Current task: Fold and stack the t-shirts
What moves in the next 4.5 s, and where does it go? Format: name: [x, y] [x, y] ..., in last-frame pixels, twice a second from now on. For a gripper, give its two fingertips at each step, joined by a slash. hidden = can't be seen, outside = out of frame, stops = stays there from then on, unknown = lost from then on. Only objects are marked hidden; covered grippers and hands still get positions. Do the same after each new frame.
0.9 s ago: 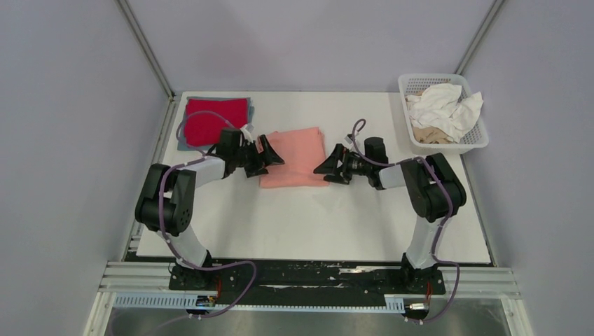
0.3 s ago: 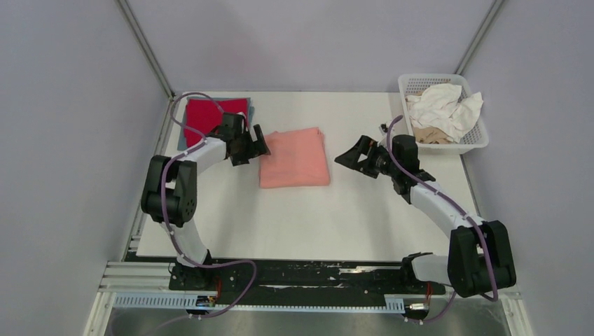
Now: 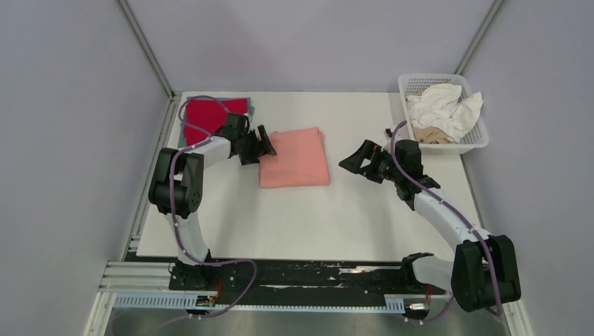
folded pink t-shirt: [294, 159] [303, 156] [283, 145] [256, 125] [243, 111] [236, 97] [231, 94] [224, 105] [215, 111] [214, 111]
robot's left gripper: [260, 161]/[277, 153] [283, 156]/[284, 155] [265, 140]/[265, 140] [238, 108]/[238, 108] [228, 89]/[228, 89] [221, 75]/[221, 75] [216, 79]/[216, 79] [211, 93]/[211, 93] [184, 99]/[209, 97] [184, 101]/[209, 94]
robot's right gripper: [340, 163]/[357, 170] [343, 164]/[360, 171] [347, 162]/[367, 170] [350, 165]/[371, 173] [351, 168]/[372, 177] [352, 169]/[373, 177] [351, 171]/[372, 180] [353, 170]/[374, 179] [352, 171]/[373, 181] [360, 160]/[383, 169]

